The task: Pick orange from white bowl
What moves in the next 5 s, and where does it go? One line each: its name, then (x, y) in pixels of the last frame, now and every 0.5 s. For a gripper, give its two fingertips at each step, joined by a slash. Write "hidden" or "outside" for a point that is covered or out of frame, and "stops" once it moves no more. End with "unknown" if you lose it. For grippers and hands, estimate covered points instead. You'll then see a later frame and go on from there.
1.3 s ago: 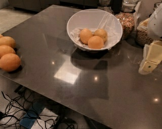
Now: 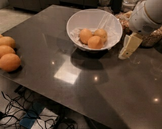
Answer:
robot gripper: (121, 58)/(120, 19) (119, 54)/(119, 17) (116, 52)/(118, 16) (107, 48)/(113, 15) (99, 44)/(107, 14) (98, 43)/(106, 13) (97, 42)/(105, 13) (94, 41)/(103, 14) (87, 42)/(96, 16) (84, 40)/(92, 17) (83, 40)/(91, 18)

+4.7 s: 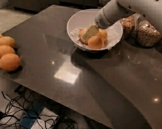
orange: (86, 37) (86, 37) (86, 37) (86, 37) (86, 37) (86, 37) (86, 37) (86, 36) (86, 35) (88, 30) (90, 25)
robot gripper: (83, 40)/(91, 17) (83, 40)/(90, 18) (83, 39)/(90, 19) (83, 38)/(90, 20) (84, 39)/(90, 21) (83, 40)/(89, 26) (82, 41)/(88, 29) (82, 40)/(88, 30) (83, 39)/(88, 30) (85, 35)/(90, 24) (87, 30)/(92, 20)

